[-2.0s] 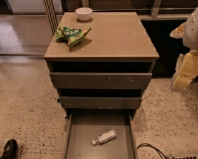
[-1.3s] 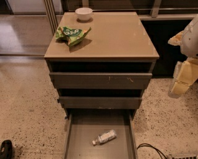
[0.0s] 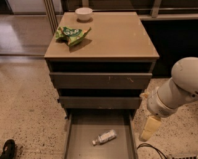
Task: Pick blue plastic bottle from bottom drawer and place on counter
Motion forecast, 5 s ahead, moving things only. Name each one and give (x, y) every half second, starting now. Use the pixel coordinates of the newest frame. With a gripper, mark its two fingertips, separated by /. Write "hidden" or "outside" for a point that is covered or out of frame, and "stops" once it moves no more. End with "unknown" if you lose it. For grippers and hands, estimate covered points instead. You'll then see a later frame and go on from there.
robot gripper: (142, 140)/(140, 96) (140, 143)/(141, 99) (132, 148)/(138, 109) (126, 149)/(132, 116) (120, 149)/(127, 119) (115, 149)/(122, 119) (112, 149)/(118, 121) (110, 151)/(116, 125) (109, 152)/(115, 127) (108, 151)/(114, 127) (104, 150)/(111, 128)

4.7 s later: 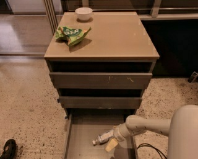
robot gripper: (106, 151)/(113, 127) (102, 149)/(110, 128) (100, 149)/(109, 129) (100, 148)/(108, 130) (100, 148)/(107, 130) (100, 147)/(108, 130) (100, 147)/(108, 130) (101, 147)/(108, 130) (101, 148)/(107, 131) (101, 149)/(107, 131) (100, 150)/(106, 131)

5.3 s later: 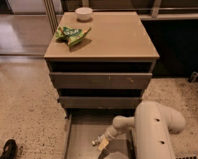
clear plastic bottle with blue and white label: (105, 138) (105, 138) (105, 140) (105, 142) (105, 143) (104, 144) (102, 147) (103, 144) (104, 139) (105, 132) (107, 122)
robot gripper: (99, 150)/(106, 132) (99, 151)/(104, 133) (99, 152)/(104, 134) (99, 153)/(104, 135) (99, 154)/(104, 136) (99, 153)/(104, 138) (100, 151)/(104, 143) (101, 148)/(104, 141) (103, 143)/(105, 134) (105, 136)/(107, 126) (107, 127)/(109, 117)

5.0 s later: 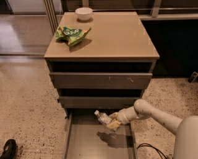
clear plastic bottle with blue and white label: (107, 122) (107, 112) (107, 109) (108, 109) (111, 104) (113, 98) (115, 92) (117, 90) (121, 85) (124, 75) (125, 61)
robot gripper: (107, 127)/(109, 117) (107, 117)/(108, 107) (107, 114)/(108, 104) (107, 114)/(109, 103) (110, 110)/(113, 98) (112, 103)/(114, 92) (114, 97)/(116, 85) (117, 96)/(119, 83) (120, 90)/(122, 77) (123, 81)/(125, 67) (125, 67)/(127, 53)

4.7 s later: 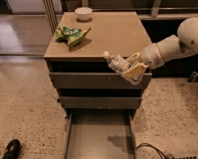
clear plastic bottle with blue and white label: (124, 68) (126, 57) (126, 50) (125, 45) (122, 37) (119, 35) (115, 39) (112, 43) stops
robot gripper: (123, 75)/(125, 61) (127, 64)/(127, 49) (127, 58)/(128, 42) (126, 52)/(127, 37) (123, 43)/(125, 30) (120, 41)/(122, 28) (115, 45)/(117, 33) (112, 47)/(114, 37) stops

